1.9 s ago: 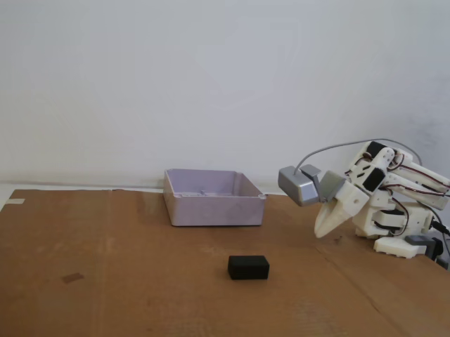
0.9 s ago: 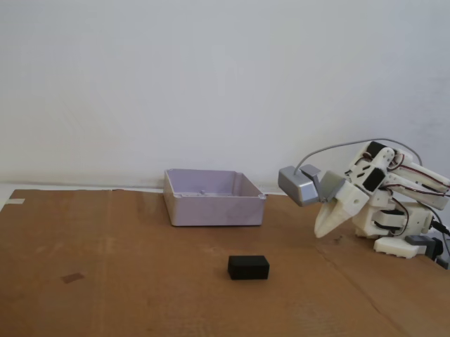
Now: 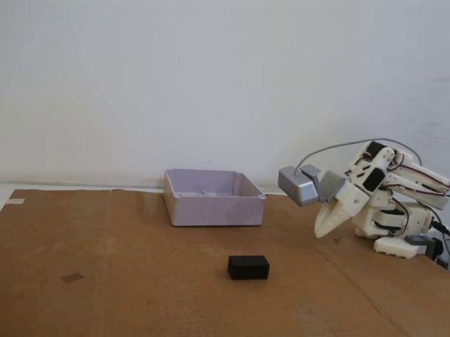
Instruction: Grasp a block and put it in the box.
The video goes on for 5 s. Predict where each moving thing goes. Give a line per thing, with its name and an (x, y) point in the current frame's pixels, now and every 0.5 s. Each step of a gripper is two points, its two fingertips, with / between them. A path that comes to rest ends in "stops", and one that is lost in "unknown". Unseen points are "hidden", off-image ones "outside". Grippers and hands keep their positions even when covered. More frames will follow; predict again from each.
gripper: (315, 234)/(315, 234) (307, 230)/(307, 230) (301, 214)/(301, 214) (290, 217)/(290, 217) (283, 215)/(283, 215) (279, 226)/(279, 226) (264, 229)/(264, 229) (254, 238)/(254, 238) (252, 243)/(246, 238) (248, 244)/(228, 225) (254, 256)/(233, 237)

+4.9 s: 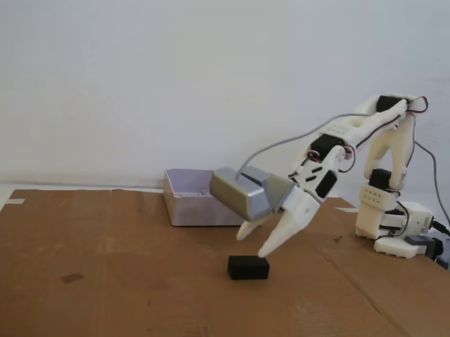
black block: (248, 267) (248, 267) (248, 267) (248, 267) (248, 267) (247, 266) (247, 267) (247, 267) (247, 267) (243, 262) (228, 228)
gripper: (254, 253)/(233, 234) (249, 263)/(227, 245) (250, 271)/(227, 255) (252, 279)/(228, 264) (251, 280)/(228, 266) (248, 278)/(232, 268) (248, 278)/(235, 270) (248, 278)/(235, 270) (248, 278)/(236, 270) (245, 274)/(234, 266) (226, 236)/(216, 225)

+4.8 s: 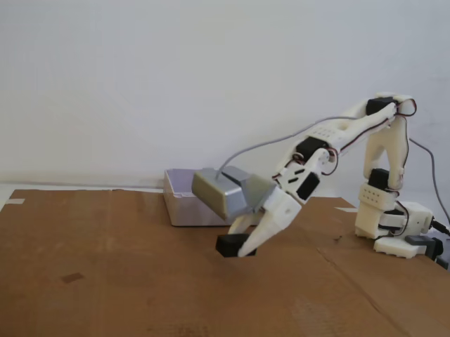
black block: (236, 245) (217, 202) (209, 183) (211, 176) (215, 175) (218, 190) (216, 198) (216, 199) (217, 199) (217, 201) (217, 203)
gripper: (234, 253)/(223, 243) (212, 207)/(203, 195) (203, 185)/(195, 174) (204, 177)/(197, 166) (208, 175)/(202, 164) (210, 193)/(203, 183) (210, 201)/(203, 192) (210, 201)/(202, 191) (209, 201)/(201, 190) (209, 201)/(201, 190) (210, 201)/(196, 182)

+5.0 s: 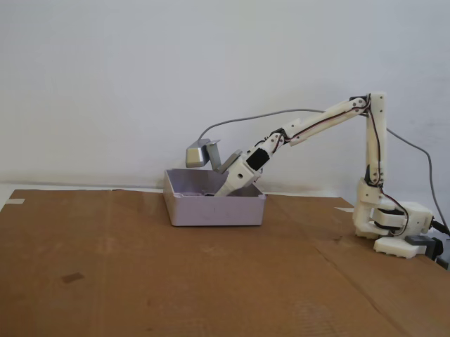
gripper: (210, 201)/(196, 182) (210, 201)/(196, 182) (210, 201)/(195, 181) (208, 195)/(190, 170) (204, 169)/(189, 140) (203, 150)/(191, 117) (213, 116)/(209, 91) (233, 114)/(233, 111) (250, 139)/(250, 139) (268, 159)/(268, 159) (276, 158)/(276, 158)

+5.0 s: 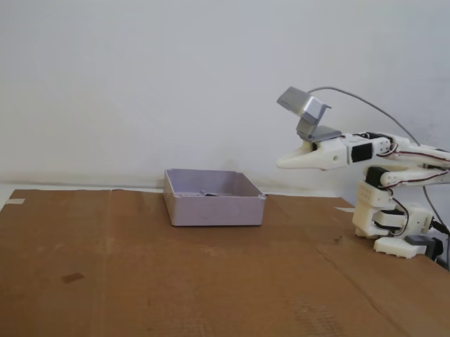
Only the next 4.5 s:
gripper: (276, 158)/(276, 158) (276, 168)/(276, 168) (278, 169)/(278, 169) (283, 192)/(283, 192) (294, 215)/(294, 215) (311, 232)/(311, 232) (315, 235)/(315, 235) (317, 237)/(317, 237) stops

